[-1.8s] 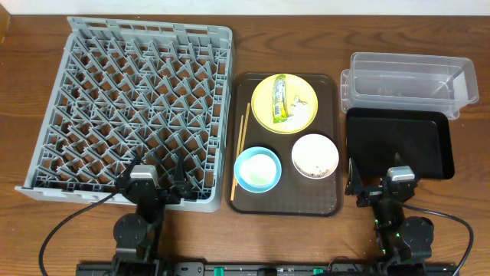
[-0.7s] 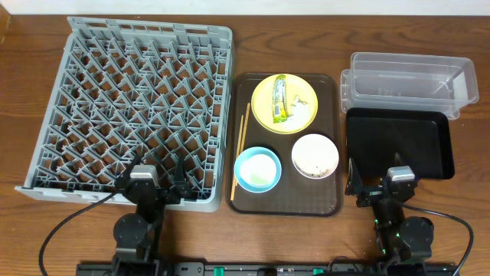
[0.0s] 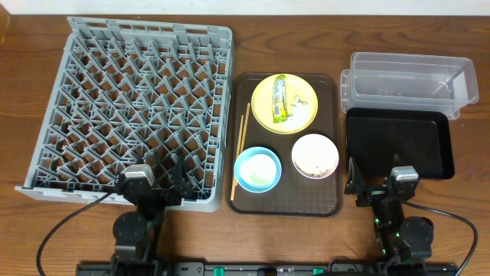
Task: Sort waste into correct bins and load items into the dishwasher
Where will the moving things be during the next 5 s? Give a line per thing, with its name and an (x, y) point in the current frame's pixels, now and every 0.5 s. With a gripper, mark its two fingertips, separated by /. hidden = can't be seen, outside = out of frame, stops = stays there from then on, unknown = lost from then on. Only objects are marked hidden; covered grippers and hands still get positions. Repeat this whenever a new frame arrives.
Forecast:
yellow-green snack wrapper: (279, 99) (279, 99) (279, 99) (279, 99) (279, 99) hidden (306, 67) (360, 59) (382, 83) (378, 86) (379, 86)
left gripper: (140, 158)/(181, 157) (151, 156)/(175, 156) (167, 159)/(179, 169) stops
right gripper: (351, 157)/(397, 154) (356, 146)/(397, 146) (348, 126)/(367, 126) (311, 107)/(329, 108) (279, 95)/(297, 96) (270, 106)/(287, 103) (303, 80)/(309, 79) (354, 66)/(361, 67) (365, 75)/(375, 79) (326, 87)/(342, 90) (289, 115)/(307, 113)

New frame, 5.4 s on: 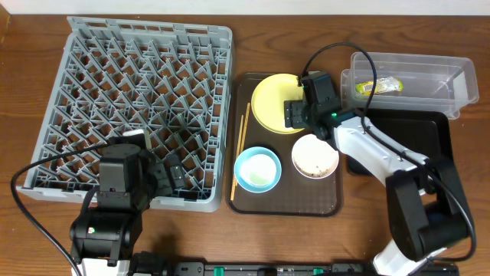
crumpled white tissue: hidden (295, 117) (328, 75) (356, 81) (385, 87) (408, 91) stops
pinkish-white bowl: (315, 156) (315, 156) (315, 156) (315, 156) (315, 156) (315, 156) (315, 156) (315, 157) (316, 158) (322, 157) (336, 141)
right gripper: (289, 114)/(305, 113) (292, 118)/(299, 117) (325, 87)/(332, 88) (327, 107)/(335, 111) (329, 128)/(338, 135) (323, 148)/(334, 157) (295, 163)/(308, 169) (295, 168)/(307, 166) (296, 170)/(304, 167) (301, 166)/(307, 164) (314, 146)/(320, 145)

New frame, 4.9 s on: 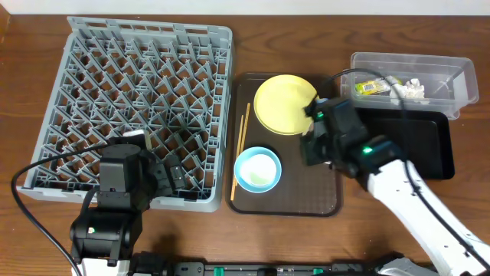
pinkish-white bowl: (332, 142) (350, 139) (369, 137) (388, 136) (407, 136) (400, 133) (367, 121) (319, 92) (301, 92) (291, 100) (290, 102)
rice food scraps: hidden hidden (386, 148) (388, 148) (391, 149) (394, 149) stops
right gripper: (309, 148)/(315, 146) (337, 138)/(342, 139) (365, 128)/(370, 132) (391, 125)/(395, 131) (416, 127)/(419, 133) (411, 124)/(413, 130) (373, 114)/(377, 120) (311, 96)/(315, 101) (289, 101)/(294, 103) (277, 112)/(282, 110) (273, 131)/(284, 132)

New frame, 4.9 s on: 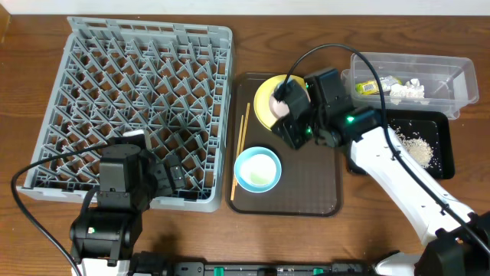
white cup: (259, 169) (260, 169) (269, 159) (271, 126) (271, 107) (270, 108) (263, 112) (259, 115) (236, 104) (214, 93) (175, 111)
left gripper: (167, 159)/(179, 169) (167, 159)/(179, 169) (167, 159)/(179, 169) (211, 125)/(212, 133) (246, 107)/(240, 112) (266, 112)/(261, 115) (270, 113)/(266, 116) (270, 113)/(266, 117) (247, 103)/(243, 107) (224, 93)/(219, 98) (184, 110)/(178, 115)
right gripper: (276, 125)/(287, 123) (264, 156)/(273, 167) (272, 153)/(278, 159) (277, 120)/(282, 125) (281, 101)/(284, 105) (282, 100)/(285, 104) (277, 100)/(280, 107) (275, 100)/(277, 110) (289, 99)/(292, 107) (303, 98)/(307, 103) (323, 110)/(327, 114)

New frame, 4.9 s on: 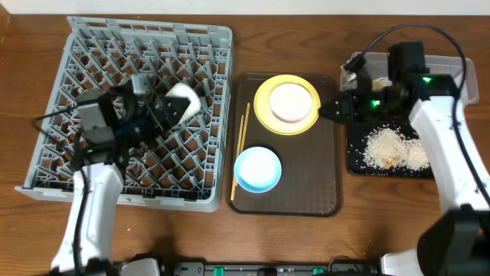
white cup: (181, 103) (149, 142) (152, 156) stops
light blue bowl: (257, 169) (257, 169) (257, 169) (257, 169) (257, 169) (257, 169) (258, 170) (259, 171) (235, 134) (199, 98) (178, 99)
left gripper: (190, 102)/(185, 107) (159, 140)/(152, 148) (165, 151)/(154, 159) (164, 146)/(153, 155) (210, 145)/(203, 160) (265, 151)/(259, 170) (280, 164)/(273, 178) (280, 170)/(275, 178) (252, 133)/(246, 139) (214, 95)/(208, 100) (182, 92)/(178, 96)
right gripper: (318, 110)/(322, 114) (341, 110)/(345, 114) (343, 110)/(347, 115) (338, 112)/(343, 117) (346, 113)/(350, 121) (359, 113)/(362, 125) (367, 113)/(369, 125) stops

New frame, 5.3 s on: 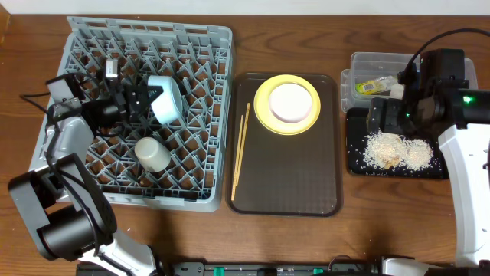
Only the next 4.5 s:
light blue bowl: (165, 100) (171, 95) (179, 89) (179, 88) (178, 88) (178, 87) (179, 85) (177, 87) (168, 96) (158, 105)
left gripper: (163, 90)/(159, 94) (142, 90)/(139, 96) (140, 82)/(136, 92) (161, 85)/(156, 96) (186, 91)/(181, 102) (199, 93)/(194, 103) (196, 89)/(190, 96) (183, 85)/(178, 92) (161, 90)/(157, 95) (141, 94)/(138, 102)

